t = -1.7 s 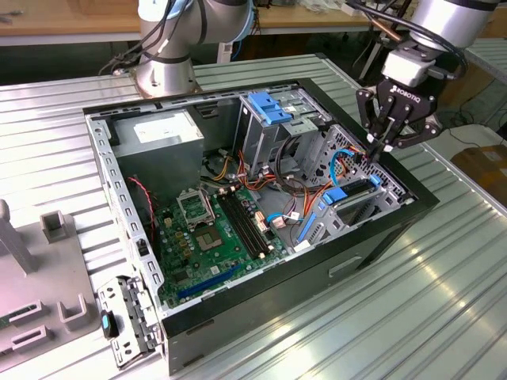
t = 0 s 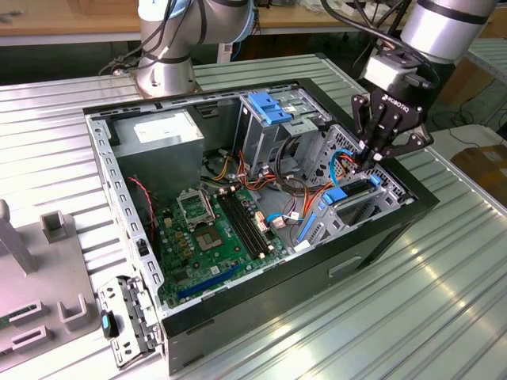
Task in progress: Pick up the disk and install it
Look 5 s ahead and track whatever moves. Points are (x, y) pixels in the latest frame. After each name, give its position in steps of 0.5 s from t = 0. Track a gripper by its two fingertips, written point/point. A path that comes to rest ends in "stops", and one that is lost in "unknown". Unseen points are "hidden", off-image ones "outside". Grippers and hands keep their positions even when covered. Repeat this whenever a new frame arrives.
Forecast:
black power connector with red and orange wires: (360, 166) (361, 168) (362, 170) (363, 172) (362, 173) (360, 173) (360, 173) (360, 173) stops
gripper: (365, 161)/(368, 164) (361, 158)/(364, 161) (365, 163)/(368, 166) (368, 167)/(371, 170) (369, 168)/(372, 171) (367, 169)/(370, 172) (367, 169)/(370, 172) (367, 170)/(369, 173) stops

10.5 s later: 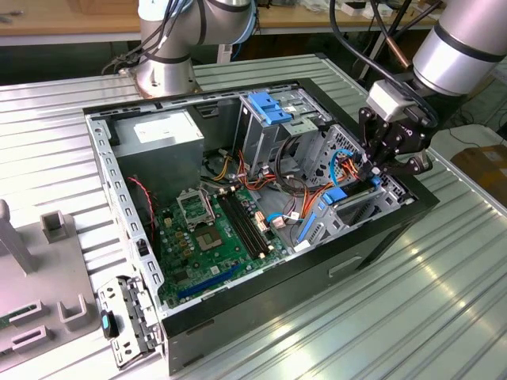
SATA connector with blue cable: (357, 158) (357, 158) (357, 158) (357, 158) (357, 158) (357, 158) (357, 158) (357, 158) (357, 159) (355, 163) (355, 171)
gripper: (367, 173)/(367, 173) (367, 173)/(367, 173) (370, 173)/(371, 173) (376, 155)/(376, 156) (363, 149)/(364, 149) (361, 146)/(362, 147) (359, 145)/(365, 150) (356, 146)/(365, 155) (355, 151)/(364, 160) (359, 158)/(361, 161) (359, 171)/(361, 174)

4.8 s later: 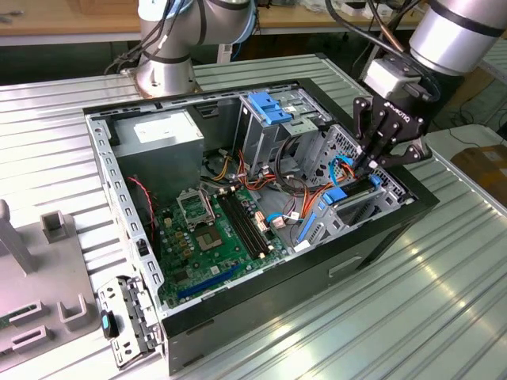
SATA connector with blue cable: (356, 169) (353, 174) (351, 175) (351, 175) (352, 176) stops
gripper: (361, 167)/(364, 170) (357, 173)/(360, 176) (356, 172)/(359, 175) (356, 173)/(359, 176) (357, 174)/(360, 177) (357, 176)/(360, 179) (356, 174)/(358, 177) (357, 175)/(359, 179) (356, 176)/(359, 179) stops

